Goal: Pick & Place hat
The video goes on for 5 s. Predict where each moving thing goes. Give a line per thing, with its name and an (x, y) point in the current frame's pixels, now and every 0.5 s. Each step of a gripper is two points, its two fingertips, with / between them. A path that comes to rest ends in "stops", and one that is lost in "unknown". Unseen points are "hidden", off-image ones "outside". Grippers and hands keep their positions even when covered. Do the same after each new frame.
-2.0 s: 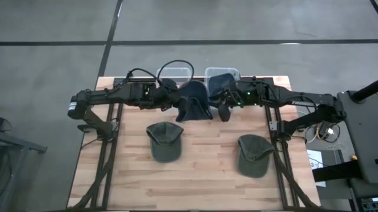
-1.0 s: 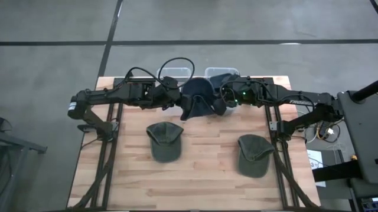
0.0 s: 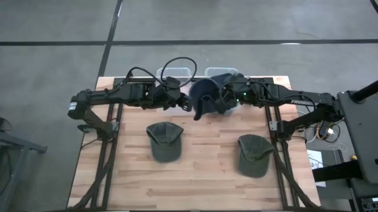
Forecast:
navy blue cap: (206, 97) (217, 82) (222, 83) (222, 86) (221, 88) stops
robot's left gripper: (186, 94)/(188, 95) (161, 86)/(163, 87) (159, 97)/(161, 99) (157, 108)/(158, 109) (156, 110)/(157, 111) (156, 110)/(157, 111) (157, 111)/(157, 112) stops
robot's right gripper: (214, 90)/(214, 90) (228, 71)/(228, 71) (228, 70)/(228, 70) (228, 74)/(229, 74) (226, 79)/(226, 79) (226, 82)/(226, 82) (226, 83)/(231, 82) (227, 79)/(230, 78) (225, 86)/(226, 86) (225, 76)/(225, 76) (231, 106)/(232, 105)

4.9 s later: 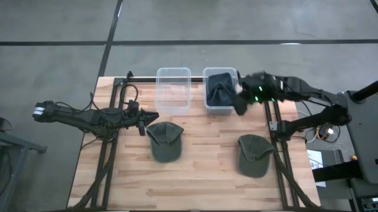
dark green cap: (255, 155) (255, 155) (255, 155) (255, 155) (255, 155) (254, 155) (250, 154) (241, 153) (232, 144) (220, 112) (204, 91)
robot's right gripper: (230, 97)/(230, 97) (250, 128)/(251, 127) (269, 151)/(270, 150) (267, 165)/(272, 164) (267, 163)/(275, 162) (263, 165)/(270, 164) (257, 164)/(263, 164) (252, 160)/(254, 160) (243, 155)/(243, 155) (231, 126)/(231, 126) (218, 100)/(218, 100)

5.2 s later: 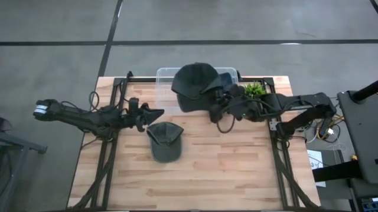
dark green cap: (196, 87) (190, 86) (184, 85) (182, 85) (183, 84) (183, 84) (181, 84) (171, 77) (169, 71) (173, 74) (176, 80)
robot's left gripper: (161, 110)/(161, 111) (162, 110)/(162, 112) (165, 111)/(165, 113) (164, 106)/(164, 109) (171, 102)/(173, 106) (173, 99)/(176, 102) (174, 99)/(174, 99) (166, 93)/(166, 93) (160, 86)/(160, 86) (163, 85)/(163, 85) (167, 92)/(167, 92)
robot's right gripper: (212, 98)/(212, 97) (200, 95)/(200, 95) (201, 94)/(201, 94) (201, 94)/(201, 94) (201, 92)/(201, 92) (201, 93)/(201, 93) (200, 95)/(200, 95) (204, 99)/(206, 97) stops

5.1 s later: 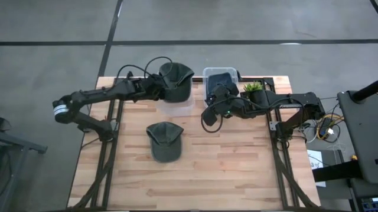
dark green cap: (176, 81) (176, 84) (177, 86) (177, 88) (178, 89) (178, 91) stops
robot's left gripper: (167, 92)/(167, 92) (167, 92)/(168, 92) (167, 94)/(168, 94) (167, 94)/(169, 94) (168, 93)/(169, 93) (166, 92)/(170, 92) (162, 88)/(167, 89) (150, 115)/(155, 117) (146, 138)/(150, 138) (148, 143)/(153, 143) (149, 145)/(155, 145)
robot's right gripper: (206, 101)/(208, 98) (206, 101)/(208, 98) (206, 101)/(208, 99) (206, 101)/(208, 99) (206, 101)/(208, 99) (206, 101)/(207, 99) (205, 101)/(208, 99) (212, 104)/(213, 102) (219, 102)/(221, 100) stops

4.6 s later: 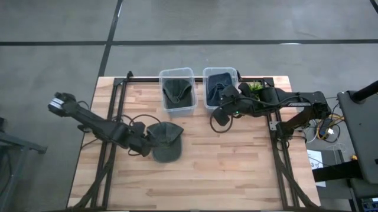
dark green cap: (165, 141) (165, 141) (164, 142) (165, 144) (166, 145) (164, 148) (162, 102) (169, 72) (177, 79) (178, 88) (178, 89)
robot's left gripper: (149, 144)/(154, 144) (150, 145)/(156, 145) (153, 148)/(158, 148) (155, 150)/(160, 150) (157, 151)/(158, 150) (155, 148)/(155, 148) (151, 108)/(151, 108) (156, 75)/(156, 75) (166, 80)/(166, 80) (167, 89)/(167, 89) (167, 90)/(168, 89)

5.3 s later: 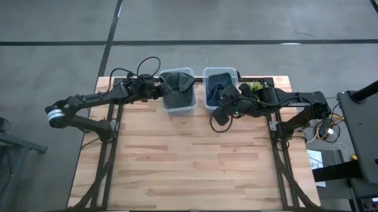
robot's left gripper: (167, 90)/(168, 89) (166, 91)/(170, 90) (167, 84)/(171, 84) (164, 84)/(168, 83) (162, 77)/(166, 77) (167, 86)/(172, 86) (169, 88)/(174, 89) (168, 75)/(172, 75) (155, 96)/(157, 101) (149, 106)/(148, 113) (149, 113)/(147, 119)
robot's right gripper: (219, 102)/(221, 100) (219, 102)/(221, 100) (219, 102)/(221, 100) (219, 102)/(221, 100) (218, 102)/(220, 100) (218, 102)/(220, 100) (218, 102)/(220, 100) (219, 102)/(221, 100) (233, 97)/(234, 95) (238, 104)/(240, 101) (240, 115)/(241, 113)

